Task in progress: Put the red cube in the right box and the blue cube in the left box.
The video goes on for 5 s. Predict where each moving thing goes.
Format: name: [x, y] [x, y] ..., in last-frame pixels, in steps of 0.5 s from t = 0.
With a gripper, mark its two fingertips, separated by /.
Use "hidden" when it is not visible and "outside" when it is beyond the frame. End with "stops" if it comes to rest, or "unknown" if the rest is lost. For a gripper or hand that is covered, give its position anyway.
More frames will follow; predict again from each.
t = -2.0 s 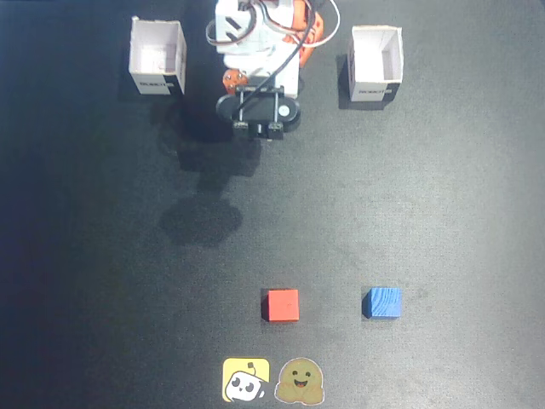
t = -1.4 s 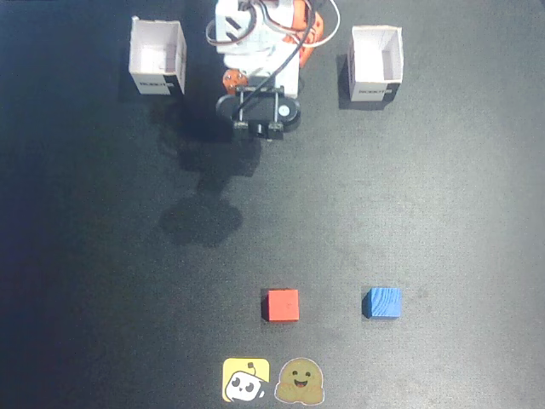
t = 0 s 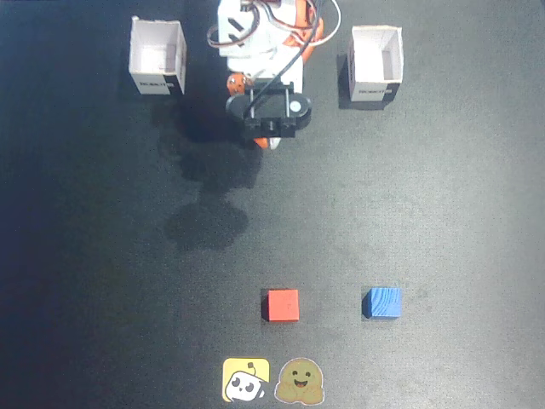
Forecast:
red cube: [283, 305] [283, 305] [283, 305] [283, 305] [283, 305] [283, 305] [283, 305] [284, 305] [281, 305] [249, 285] [198, 224]
gripper: [268, 146]/[268, 146] [264, 181]/[264, 181] [278, 236]/[263, 236] [294, 278]/[269, 279] [299, 286]/[264, 287] [300, 294]/[260, 295] [305, 304]/[265, 304] [303, 307]/[265, 307] [300, 309]/[276, 309] [264, 291]/[239, 290] [215, 231]/[189, 227]

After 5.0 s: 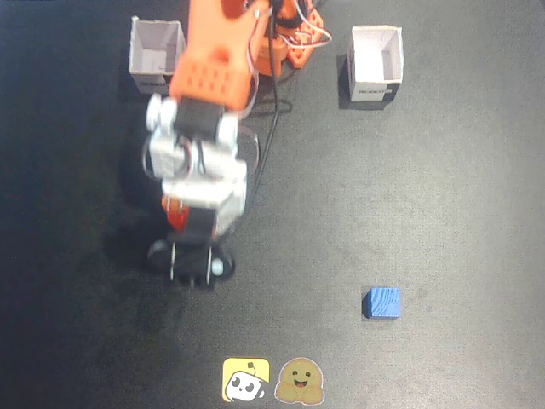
red cube: [198, 224] [169, 160] [129, 124] [129, 72] [144, 47] [146, 39] [150, 46] [157, 58] stops
gripper: [215, 231]/[189, 227] [186, 177]/[161, 169] [144, 132]/[123, 118] [143, 81]/[127, 62] [153, 61]/[144, 39] [152, 53]/[147, 31] [151, 51]/[144, 25] [146, 61]/[145, 60] [189, 120]/[189, 120] [247, 138]/[247, 138] [286, 145]/[286, 145]

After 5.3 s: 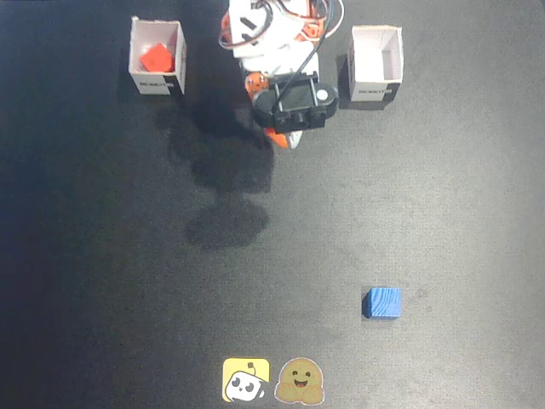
blue cube: [384, 302] [384, 302] [384, 302] [384, 302] [384, 302] [384, 302] [384, 302] [384, 302] [388, 302] [383, 297] [378, 257]
gripper: [288, 146]/[288, 146] [306, 207]/[306, 207] [332, 249]/[331, 249] [394, 259]/[384, 261] [408, 272]/[378, 277] [412, 291]/[376, 295] [403, 305]/[367, 307] [402, 303]/[364, 304] [407, 301]/[377, 302] [404, 297]/[379, 297] [379, 266]/[352, 268]

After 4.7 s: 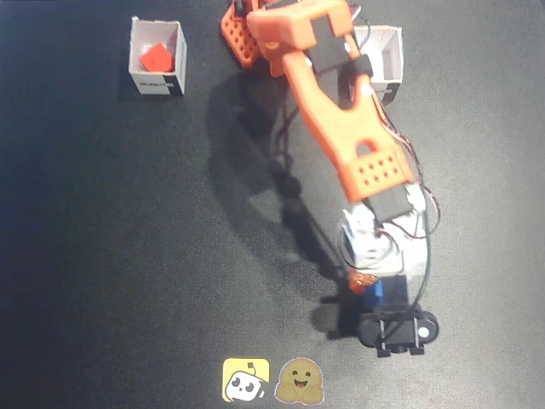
blue cube: [378, 293] [377, 233] [377, 172] [399, 122] [406, 92] [399, 74] [392, 57] [391, 50] [387, 50] [381, 60] [378, 65]
gripper: [392, 289]/[366, 289] [366, 246]/[339, 248] [383, 171]/[356, 177] [411, 109]/[388, 121] [425, 68]/[406, 85] [398, 51]/[383, 69] [390, 43]/[376, 62] [387, 32]/[376, 52] [389, 33]/[377, 54] [390, 32]/[381, 48] [392, 54]/[392, 55]

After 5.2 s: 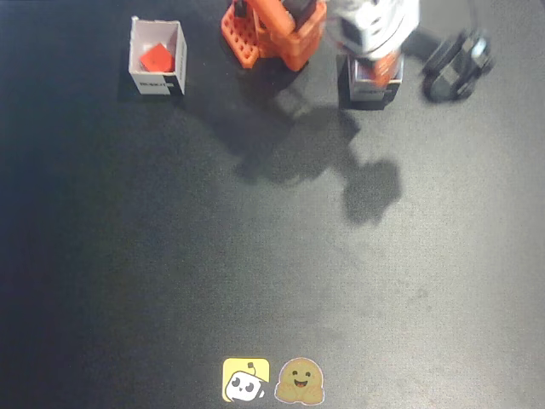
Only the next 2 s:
gripper: [384, 81]/[384, 81] [298, 142]/[298, 142] [286, 170]/[286, 170] [285, 144]/[285, 144] [280, 139]/[280, 139]

